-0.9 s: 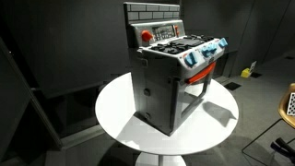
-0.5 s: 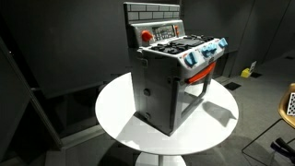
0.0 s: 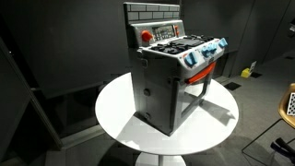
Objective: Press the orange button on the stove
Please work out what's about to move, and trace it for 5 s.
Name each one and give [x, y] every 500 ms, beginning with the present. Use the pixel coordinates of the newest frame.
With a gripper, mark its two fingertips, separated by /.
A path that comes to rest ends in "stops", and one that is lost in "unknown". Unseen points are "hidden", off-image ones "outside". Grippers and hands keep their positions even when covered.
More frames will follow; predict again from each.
black robot gripper: [289, 37]/[293, 37] [251, 30]/[268, 29] [228, 31]/[244, 31] [219, 32]/[235, 32] [217, 31]/[232, 30] [207, 30]/[221, 30] [198, 30]/[212, 31] [190, 30]/[203, 31] [182, 30]/[194, 31] [178, 31]/[190, 31] [177, 31]/[189, 31]

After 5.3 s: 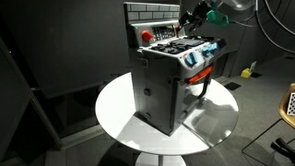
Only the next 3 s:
black robot gripper: [177, 31]/[189, 31] [177, 31]/[189, 31] [182, 29]/[194, 30] [187, 27]/[199, 28] [194, 24]/[207, 26] [215, 19]/[228, 21] [250, 13]/[263, 15]

